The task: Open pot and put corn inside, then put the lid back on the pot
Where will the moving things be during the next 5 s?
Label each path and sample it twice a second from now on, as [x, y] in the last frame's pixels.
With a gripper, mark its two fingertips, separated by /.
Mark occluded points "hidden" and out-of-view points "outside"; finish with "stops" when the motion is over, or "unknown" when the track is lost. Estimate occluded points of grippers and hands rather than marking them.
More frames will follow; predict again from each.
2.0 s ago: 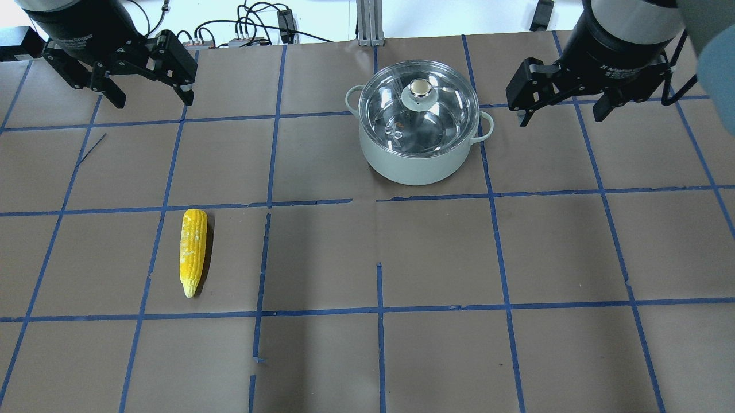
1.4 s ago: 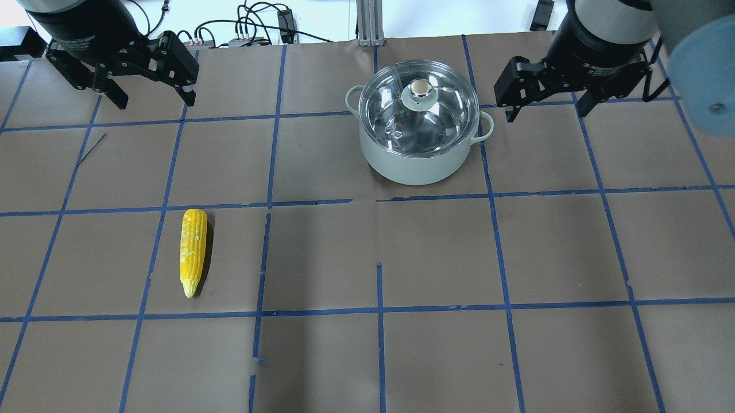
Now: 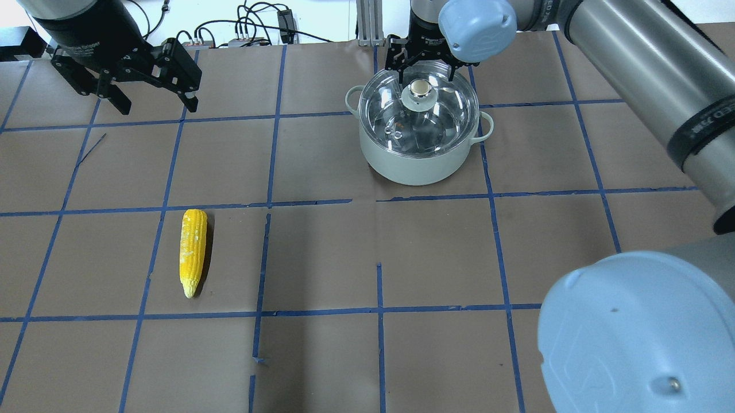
glass pot lid: [419, 108] [419, 108] [419, 108] [419, 108] [419, 108] [421, 104] [423, 88] [475, 64] [524, 76] [527, 111] [531, 146]
robot's left gripper: [131, 109]/[193, 107] [132, 112]/[193, 110] [132, 112]/[193, 110] [133, 112]/[194, 110] [133, 110]/[194, 108] [133, 108]/[194, 106] [132, 110]/[194, 108] [120, 142]/[176, 140] [119, 183]/[168, 180] [151, 215]/[195, 212] [173, 235]/[213, 232]
robot's right gripper: [402, 80]/[447, 79] [403, 82]/[445, 80] [398, 89]/[439, 86] [402, 92]/[438, 89] [405, 91]/[436, 89] [408, 90]/[431, 88] [412, 70]/[436, 68] [463, 39]/[490, 37] [508, 45]/[544, 43] [512, 101]/[547, 99] [514, 130]/[549, 127]

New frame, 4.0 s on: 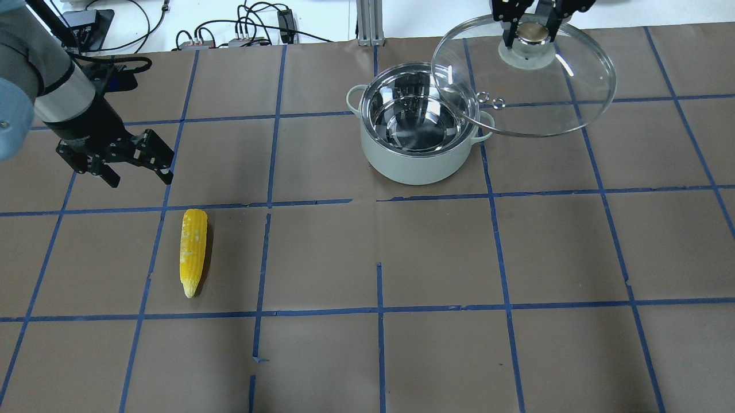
glass pot lid: [524, 76] [527, 111] [531, 146] [533, 157] stops
yellow corn cob: [193, 251] [193, 251] [193, 251] [195, 251] [193, 236] [237, 194] [291, 150] [339, 112] [370, 95] [388, 93] [400, 104]
robot's left gripper: [119, 183]/[168, 180] [151, 215]/[195, 212] [173, 235]/[213, 232] [188, 240]/[210, 239] [187, 224]/[206, 223] [228, 181]/[245, 179] [289, 130]/[301, 128] [338, 95]/[349, 93] [369, 74]/[381, 73] [386, 76]/[397, 75] [396, 87]/[411, 87]
robot's right gripper: [508, 45]/[544, 43] [512, 101]/[547, 99] [514, 130]/[549, 127] stops

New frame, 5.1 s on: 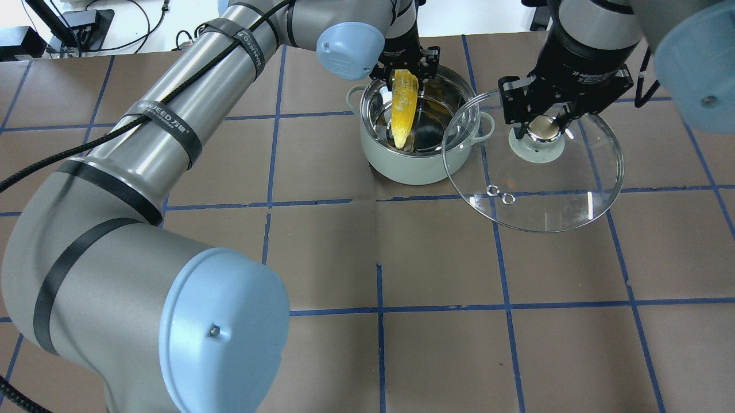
glass pot lid: [533, 159] [528, 154] [524, 148] [487, 127] [451, 106] [419, 89] [420, 94] [421, 97] [421, 99] stops
yellow corn cob: [403, 107] [408, 113] [412, 119] stops
robot's left gripper: [392, 86]/[417, 86] [376, 74]/[420, 73] [306, 56]/[353, 57] [215, 81]/[267, 85] [180, 118]/[235, 119] [173, 115]/[230, 113] [170, 119]/[228, 118] [155, 122]/[214, 121] [141, 120]/[201, 117] [142, 110]/[202, 108] [142, 107]/[202, 105]
robot's right gripper: [517, 134]/[552, 131] [517, 135]/[552, 132] [508, 125]/[542, 122] [471, 95]/[501, 92] [422, 80]/[448, 76] [407, 71]/[430, 67] [407, 75]/[430, 71] [408, 80]/[431, 76] stops

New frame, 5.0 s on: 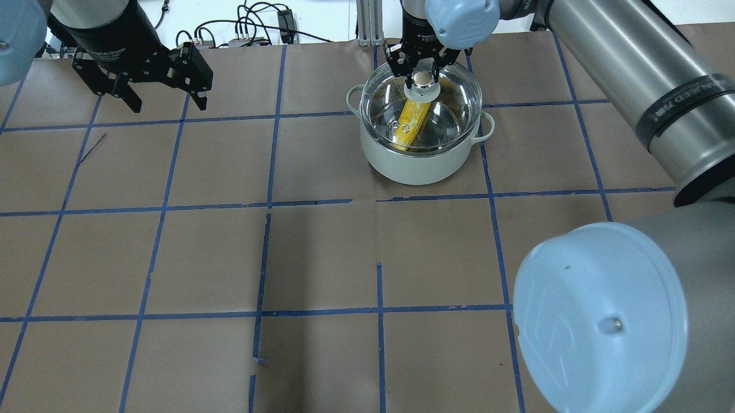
robot's right gripper: [409, 85]/[432, 81] [409, 88]/[433, 83] [410, 88]/[433, 84] [410, 89]/[433, 84] [404, 88]/[438, 82] [407, 76]/[446, 70] [420, 57]/[461, 52] [437, 51]/[485, 45] [490, 102]/[544, 100] [508, 124]/[566, 124] [513, 118]/[577, 118]

